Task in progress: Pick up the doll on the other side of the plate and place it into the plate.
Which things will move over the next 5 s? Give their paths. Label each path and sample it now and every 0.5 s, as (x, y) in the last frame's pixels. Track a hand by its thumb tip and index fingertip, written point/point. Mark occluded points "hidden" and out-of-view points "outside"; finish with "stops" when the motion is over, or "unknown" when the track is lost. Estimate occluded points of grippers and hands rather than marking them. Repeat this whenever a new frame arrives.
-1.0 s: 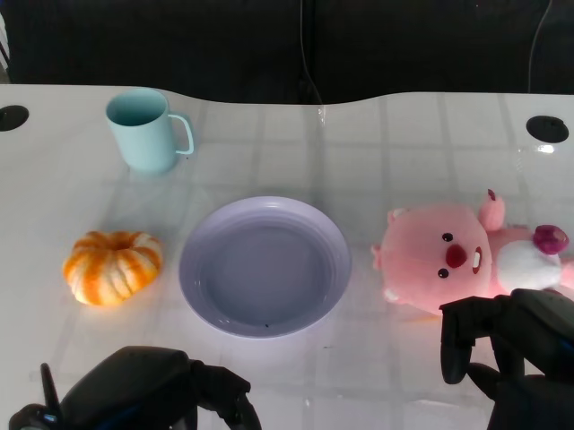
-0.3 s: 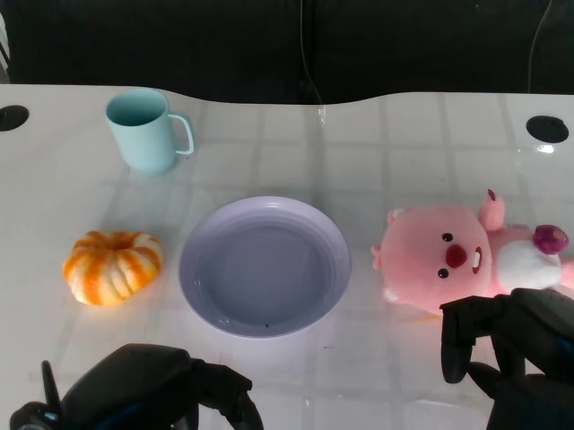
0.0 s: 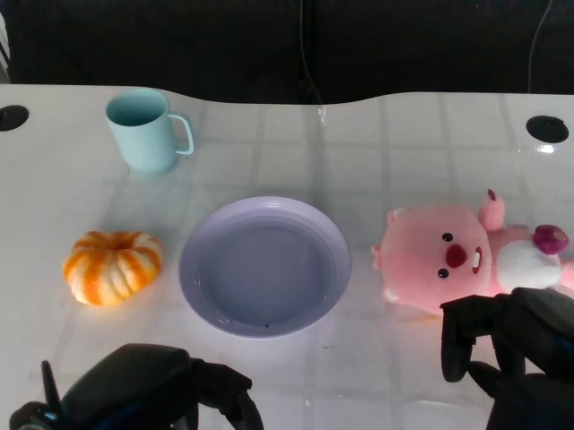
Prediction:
pink plush doll: (474, 262) (474, 262) (474, 262) (474, 262) (474, 262) (477, 244) (469, 240) (472, 244) (409, 193) (316, 206) (270, 229)
right robot hand: (469, 365)/(453, 378) (460, 343)/(427, 324) (473, 306)/(457, 218) (498, 314)/(495, 205) (504, 303)/(487, 221) (509, 276)/(494, 218) (506, 271)/(486, 216) (502, 271)/(491, 220) (448, 224)/(438, 168) (361, 229)/(346, 174) (309, 245)/(293, 193)

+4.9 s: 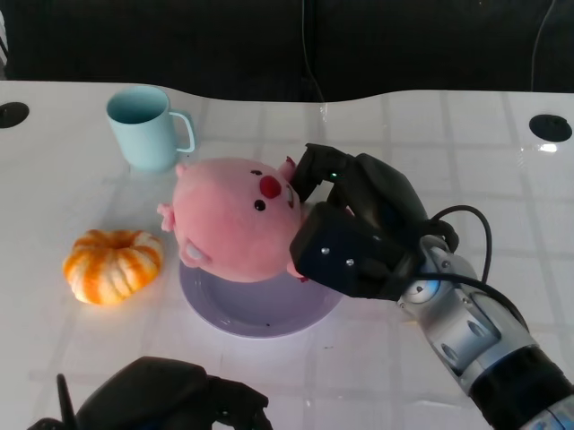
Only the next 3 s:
pink plush doll: (269, 226) (272, 244) (274, 254) stops
right robot hand: (310, 240)/(296, 193) (301, 264)/(281, 196) (319, 284)/(294, 206) (378, 298)/(351, 227) (436, 338)/(410, 318) (472, 363)/(448, 375) (473, 366)/(454, 378)

